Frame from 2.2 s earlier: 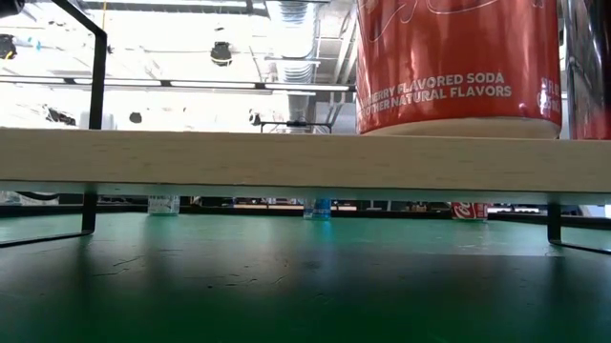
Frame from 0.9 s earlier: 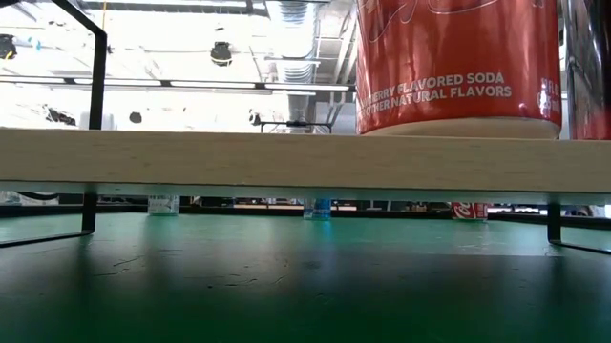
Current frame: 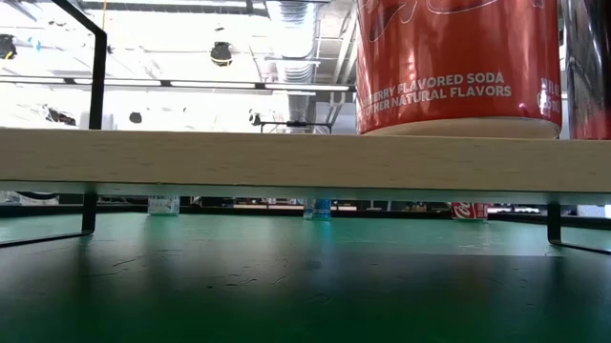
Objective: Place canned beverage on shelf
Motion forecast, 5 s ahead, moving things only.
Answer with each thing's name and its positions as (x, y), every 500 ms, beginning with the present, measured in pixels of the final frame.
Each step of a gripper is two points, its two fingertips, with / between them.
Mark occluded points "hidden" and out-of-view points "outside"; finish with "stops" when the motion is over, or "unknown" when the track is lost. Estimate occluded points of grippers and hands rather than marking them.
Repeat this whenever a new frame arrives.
blue and silver energy drink can: hidden hidden hidden hidden (23, 24) (149, 32) (240, 17) (233, 32) (223, 55) (228, 64) (224, 67)

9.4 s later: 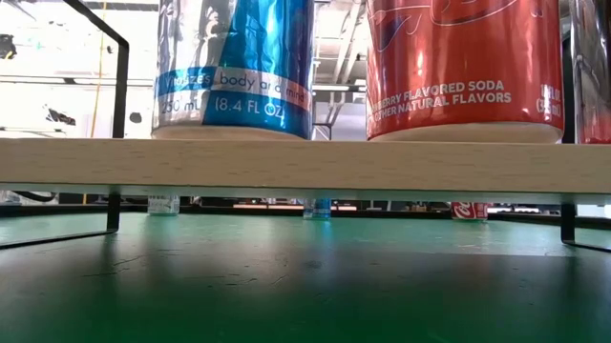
left gripper: outside outside outside outside (156, 91)/(202, 88) (151, 143)/(195, 142) (150, 162)/(186, 162) outside outside outside outside

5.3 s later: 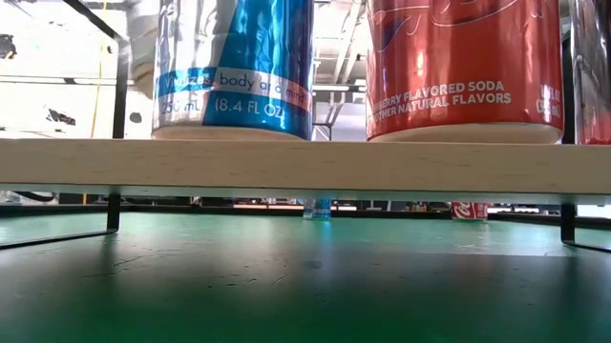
white pineapple-print can: (158, 46) (84, 67) (70, 68) (56, 68) stops

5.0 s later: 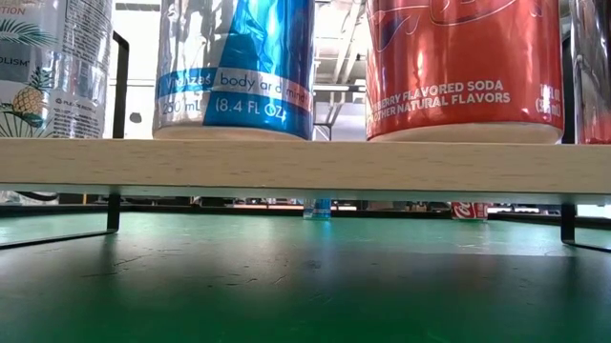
white pineapple-print can: (52, 69) (46, 68) (40, 67) (36, 67) (39, 67) stops

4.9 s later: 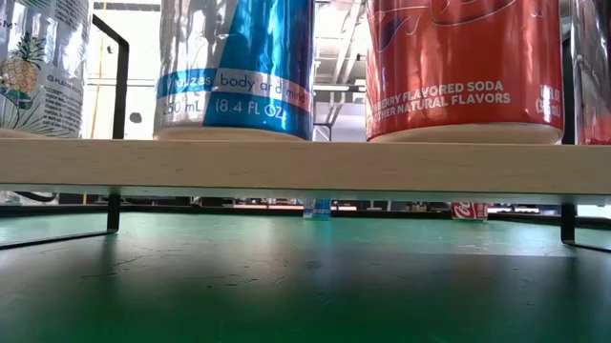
red Coca-Cola can: (470, 190) (470, 190) (470, 190) (468, 190) (466, 190) (463, 190) hidden hidden hidden (544, 72) (542, 72)

